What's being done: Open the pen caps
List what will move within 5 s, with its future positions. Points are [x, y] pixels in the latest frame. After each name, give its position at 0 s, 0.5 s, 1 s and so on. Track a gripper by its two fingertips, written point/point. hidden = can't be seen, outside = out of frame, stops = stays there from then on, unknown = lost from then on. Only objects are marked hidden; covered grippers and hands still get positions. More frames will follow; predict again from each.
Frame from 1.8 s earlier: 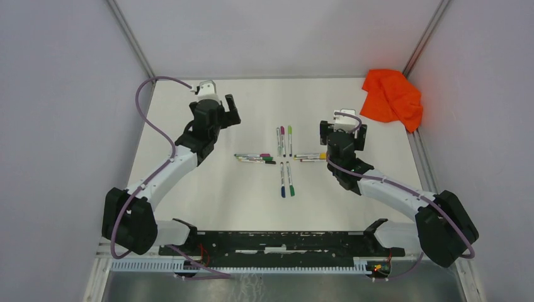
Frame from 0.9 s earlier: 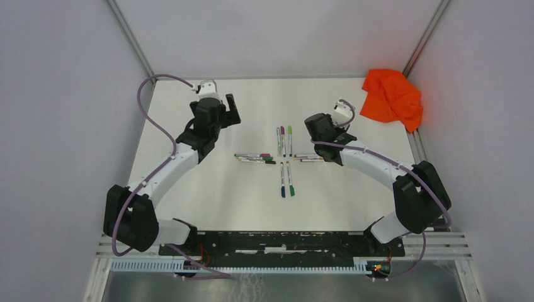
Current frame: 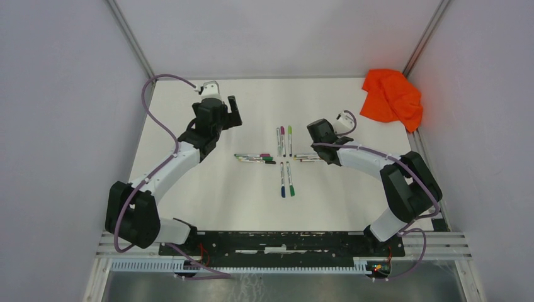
white pen body with dark end: [310, 155] [310, 155] [310, 155] [308, 153] [309, 150] [304, 139] [300, 127] [280, 133] [275, 136] stops
yellow pen cap: hidden hidden hidden hidden hidden hidden [296, 110] [272, 116] [267, 120] hidden hidden
robot's left gripper: [214, 116]/[236, 112] [214, 117]/[237, 113] [215, 117]/[237, 113] [215, 118]/[237, 114] [215, 118]/[237, 114] [218, 117]/[240, 114] [230, 108]/[250, 104] [251, 112]/[266, 105] [260, 115]/[269, 109] [263, 120]/[270, 116] [266, 120]/[268, 119]
robot's right gripper: [319, 143]/[325, 147] [317, 149]/[322, 152] [316, 152]/[321, 155] [314, 149]/[318, 152] [314, 145]/[316, 146] [315, 142]/[315, 142] [298, 118]/[298, 118] [276, 123]/[276, 123] [270, 127]/[270, 127] [267, 123]/[267, 123] [266, 126]/[266, 126]

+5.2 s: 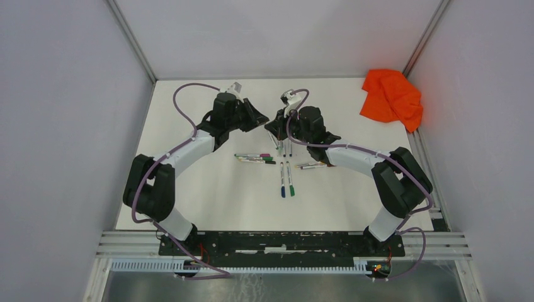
white pen body with dark end: [272, 137] [271, 137] [272, 136] [279, 139] [302, 138] [318, 127] [323, 129] stops
robot's left gripper: [266, 121]/[268, 120] [267, 120]/[269, 120] [268, 118]/[269, 118] [251, 101]/[253, 100] [245, 106]/[246, 105] [237, 130]/[239, 130] [230, 129]/[234, 129] [229, 129]/[235, 128] [227, 127]/[236, 125] [231, 116]/[243, 113] [239, 123]/[251, 121]
robot's right gripper: [266, 126]/[266, 126] [264, 130]/[268, 127] [268, 130]/[268, 130] [276, 141]/[276, 141] [297, 128]/[297, 128] [319, 125]/[319, 125] [327, 125]/[328, 125] [322, 127]/[327, 127] [322, 122]/[331, 121] [310, 152]/[319, 151] [306, 160]/[314, 158]

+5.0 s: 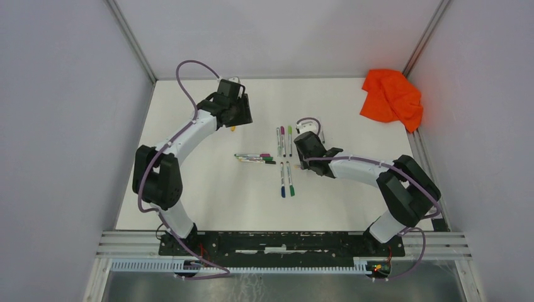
white pen body with yellow end: [311, 163] [311, 163] [311, 163] [311, 163] [311, 161] [310, 157] [310, 154] [314, 153] [304, 140] [290, 131] [287, 131]
yellow pen cap: hidden hidden hidden hidden hidden hidden [321, 163] [324, 163] [311, 152] [293, 147] [289, 148]
robot's left gripper: [239, 122]/[251, 120] [239, 120]/[250, 118] [238, 118]/[250, 116] [238, 118]/[250, 116] [237, 118]/[249, 116] [237, 118]/[249, 115] [237, 118]/[249, 116] [238, 117]/[250, 115] [256, 121]/[265, 120] [282, 138]/[289, 140] [284, 143]/[291, 145]
robot's right gripper: [305, 160]/[314, 158] [303, 159]/[312, 154] [305, 163]/[314, 157] [306, 165]/[315, 159] [307, 163]/[315, 157] [307, 158]/[313, 153] [309, 154]/[311, 153] [313, 152]/[313, 152] [303, 140]/[304, 139] [289, 128]/[289, 128] [286, 131]/[287, 131]

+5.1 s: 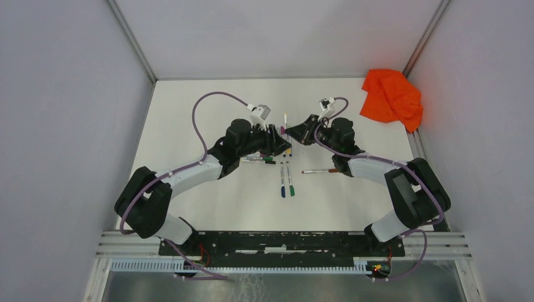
white pen body with yellow end: [287, 132] [286, 132] [287, 133] [287, 137] [287, 137] [287, 137] [286, 131] [289, 127] [302, 100] [313, 93] [321, 113]
robot's left gripper: [284, 143]/[291, 145] [285, 144]/[290, 146] [288, 146]/[289, 146] [288, 151]/[289, 151] [289, 151]/[290, 152] [289, 152]/[290, 152] [288, 145]/[289, 146] [289, 140]/[290, 141] [280, 159]/[281, 159] [268, 151]/[269, 151] [246, 121]/[248, 121]
robot's right gripper: [286, 130]/[286, 130] [285, 131]/[285, 131] [285, 132]/[285, 132] [285, 137]/[286, 136] [284, 136]/[286, 135] [285, 135]/[285, 135] [285, 126]/[285, 126] [288, 121]/[288, 121] [304, 96]/[304, 96] [310, 88]/[310, 88] [320, 110]/[320, 110]

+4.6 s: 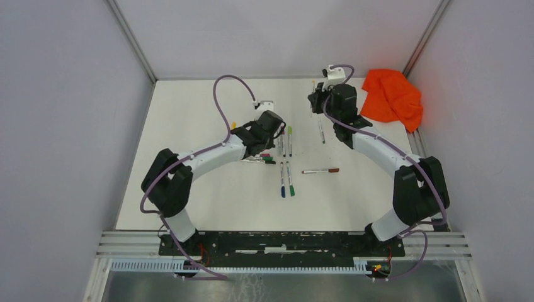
white pen body with yellow end: [315, 98] [323, 117] [328, 129] [328, 132] [326, 131] stops
robot's left gripper: [264, 139]/[265, 139] [245, 123]/[246, 122] [240, 130]/[242, 130] [237, 131]/[242, 130] [237, 131]/[245, 130] [247, 118]/[260, 116] [261, 142]/[273, 141] [260, 138]/[273, 136] [259, 137]/[272, 135] stops
robot's right gripper: [312, 95]/[312, 95] [322, 114]/[322, 114] [329, 124]/[329, 124] [326, 127]/[328, 126] [325, 126]/[330, 125] [321, 131]/[330, 128] [311, 166]/[318, 159] [309, 174]/[315, 166] [306, 174]/[312, 166] [305, 172]/[309, 167] [304, 167]/[304, 167]

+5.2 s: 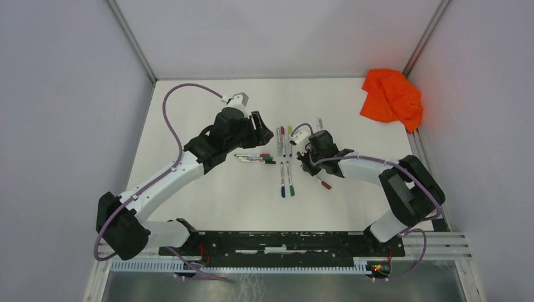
white pen with dark red cap: [316, 175] [311, 167] [305, 154] [303, 152] [301, 150] [301, 149] [302, 148] [303, 147] stops
robot's left gripper: [259, 136]/[272, 134] [272, 153]/[283, 153] [294, 156]/[302, 158] [299, 158]/[306, 160] [302, 160]/[306, 161] [304, 160]/[306, 161] [305, 163]/[308, 164] [306, 166]/[306, 166] [304, 169]/[304, 169] [304, 168]/[304, 168] [301, 161]/[301, 161]
robot's right gripper: [305, 168]/[305, 168] [302, 153]/[302, 153] [301, 139]/[301, 139] [298, 130]/[298, 130] [299, 132]/[299, 132] [302, 133]/[302, 133] [303, 132]/[303, 132] [304, 132]/[304, 132] [302, 139]/[304, 138] [302, 139]/[302, 139] [304, 130]/[304, 130]

